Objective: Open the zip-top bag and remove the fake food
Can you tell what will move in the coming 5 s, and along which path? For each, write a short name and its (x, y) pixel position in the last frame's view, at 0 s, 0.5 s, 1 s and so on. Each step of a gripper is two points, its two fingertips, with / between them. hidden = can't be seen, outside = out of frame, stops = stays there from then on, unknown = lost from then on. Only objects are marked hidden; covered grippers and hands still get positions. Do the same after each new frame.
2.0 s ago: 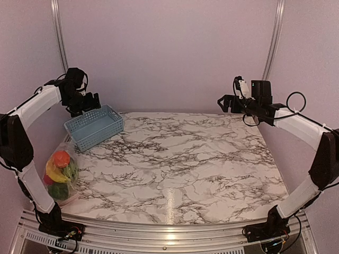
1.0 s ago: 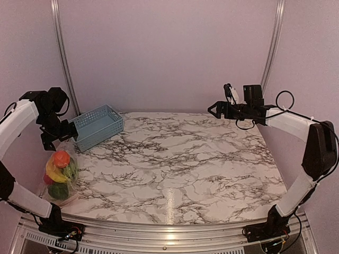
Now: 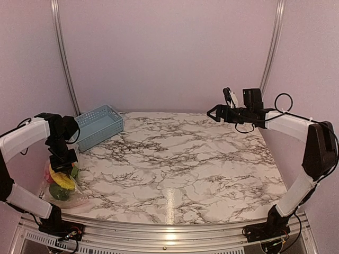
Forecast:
clear zip-top bag of fake food: (64, 182) (99, 173) (139, 151) (152, 138) (153, 136) (156, 134) (175, 136) (174, 147) (171, 155) (174, 150) (172, 157)
dark green fake pepper: (59, 191) (104, 182) (145, 158) (161, 148) (163, 146) (163, 143) (172, 142) (169, 150) (164, 157) (176, 158) (177, 162)
robot's left gripper: (70, 175)/(70, 175) (100, 155)/(100, 155) (137, 131)/(137, 131) (146, 122)/(146, 122) (148, 120)/(148, 120) (142, 123)/(146, 114) (125, 109)/(136, 95) (127, 109)/(138, 96) (128, 111)/(138, 113) (139, 110)/(145, 130) (156, 113)/(159, 136)
robot's right gripper: (207, 114)/(219, 116) (207, 115)/(219, 116) (203, 125)/(212, 126) (177, 148)/(182, 145) (172, 149)/(174, 148) (171, 133)/(171, 133) (171, 119)/(171, 119) (162, 131)/(162, 131) (167, 148)/(167, 148) (185, 138)/(185, 138) (186, 141)/(186, 141)

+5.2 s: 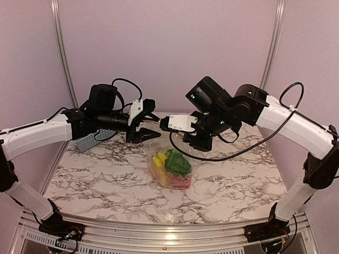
clear zip-top bag of fake food: (171, 160) (171, 161) (171, 161) (169, 162) (166, 162) (165, 158) (165, 158) (161, 156) (160, 157) stops
dark green fake pepper: (178, 165) (177, 166) (176, 166) (174, 166) (173, 165) (174, 159) (176, 159) (173, 158) stops
robot's left gripper: (159, 121)/(160, 135) (151, 131)/(151, 131) (145, 139)/(145, 139) (138, 145)/(138, 145) (137, 146)/(137, 146) (136, 145)/(136, 145) (136, 144)/(136, 145) (149, 104)/(153, 115) (169, 127)/(170, 137) (176, 130)/(176, 138) (176, 133)/(176, 135)
robot's right gripper: (185, 141)/(185, 141) (190, 137)/(197, 124) (202, 154)/(211, 143) (196, 153)/(203, 146) (187, 152)/(188, 150) (181, 138)/(182, 137) (181, 141)/(181, 141) (179, 136)/(179, 136) (174, 140)/(174, 140) stops

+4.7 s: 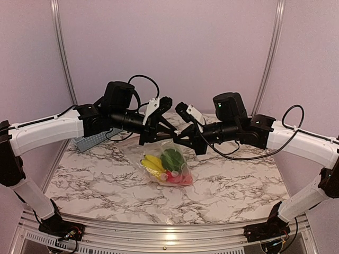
clear zip-top bag of fake food: (160, 159) (160, 159) (165, 159) (170, 159) (174, 157) (172, 149) (169, 145) (174, 150) (174, 152) (177, 149) (189, 140)
dark green fake pepper: (172, 160) (173, 160) (176, 161) (182, 162) (186, 161) (183, 157) (175, 155) (177, 163) (178, 163) (180, 161) (193, 153)
robot's left gripper: (176, 132)/(176, 136) (175, 133)/(175, 134) (167, 135)/(167, 136) (149, 136)/(149, 137) (133, 136)/(134, 137) (143, 120)/(143, 121) (149, 115)/(150, 116) (150, 122)/(150, 123) (150, 124)/(150, 125) (141, 114)/(147, 124) (123, 104)/(138, 107)
robot's right gripper: (174, 141)/(174, 141) (175, 141)/(175, 141) (183, 141)/(183, 141) (195, 140)/(195, 140) (202, 139)/(202, 139) (192, 130)/(192, 130) (183, 143)/(188, 135) (175, 125)/(186, 112) (178, 127)/(182, 123) (175, 125)/(175, 125) (197, 102)/(197, 102)

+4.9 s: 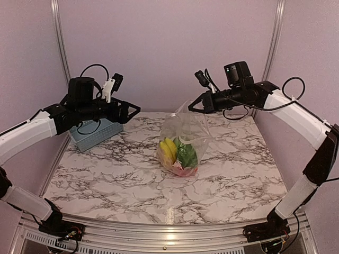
clear zip-top bag of fake food: (183, 142) (205, 134) (196, 148) (191, 150) (191, 151) (189, 152) stops
dark green fake pepper: (187, 156) (210, 145) (195, 158) (181, 160) (181, 161) (179, 162) (178, 162) stops
robot's left gripper: (125, 104)/(140, 110) (124, 112)/(140, 110) (132, 136)/(144, 131) (156, 143)/(162, 138) (168, 144)/(172, 141) (171, 143)/(174, 140) (166, 140)/(166, 140) (150, 153)/(150, 153) (146, 138)/(153, 136) (163, 148)/(167, 146) (169, 148)/(174, 147)
robot's right gripper: (189, 108)/(189, 108) (210, 103)/(210, 103) (175, 125)/(175, 125) (169, 125)/(169, 125) (170, 125)/(170, 125) (175, 125)/(175, 125) (175, 126)/(175, 126) (175, 133)/(175, 133) (169, 134)/(169, 134) stops

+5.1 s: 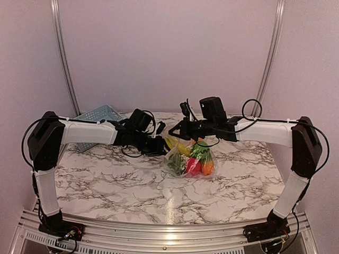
clear zip-top bag of fake food: (188, 155) (186, 157) (185, 158) (187, 158) (190, 158) (189, 159) (190, 158) (190, 159) (189, 160) stops
dark green fake pepper: (176, 164) (176, 168) (176, 168) (177, 168) (177, 168) (171, 166) (160, 157) (145, 138) (122, 118) (107, 113) (107, 119)
robot's left gripper: (166, 154)/(171, 153) (160, 167)/(166, 166) (159, 167)/(170, 163) (163, 165)/(174, 161) (169, 165)/(182, 161) (168, 165)/(176, 161) (154, 157)/(162, 152) (141, 137)/(148, 132) (106, 106)/(114, 99) (96, 109)/(103, 103) (100, 119)/(107, 113)
robot's right gripper: (169, 133)/(169, 133) (169, 133)/(176, 136) (208, 138)/(217, 142) (209, 152)/(217, 155) (209, 158)/(209, 158) (214, 158)/(214, 158) (218, 157)/(218, 157) (221, 157)/(221, 157) stops

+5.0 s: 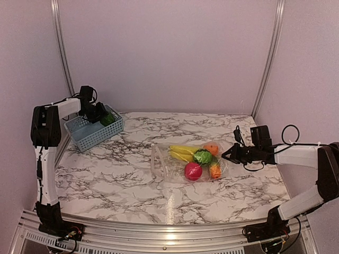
clear zip-top bag of fake food: (189, 162) (189, 163) (188, 164) (188, 164) (188, 164) (190, 165) (194, 167) (197, 168) (201, 171) (203, 174) (198, 174)
robot's left gripper: (100, 119)/(108, 114) (101, 123)/(112, 115) (98, 105)/(110, 97) (122, 135)/(130, 130) (145, 160)/(149, 157) (168, 165)/(171, 164) (180, 169)/(183, 167) (188, 173)/(196, 170) (185, 181)/(196, 182) (190, 185)/(202, 186) (185, 181)/(195, 179)
robot's right gripper: (222, 155)/(222, 155) (222, 156)/(222, 156) (221, 156)/(221, 156) (220, 157)/(220, 157) (220, 159)/(220, 159) (220, 166)/(220, 166) (220, 170)/(220, 170) (219, 172)/(219, 172) (219, 174)/(219, 174) (216, 176)/(216, 176) (213, 178)/(213, 178)

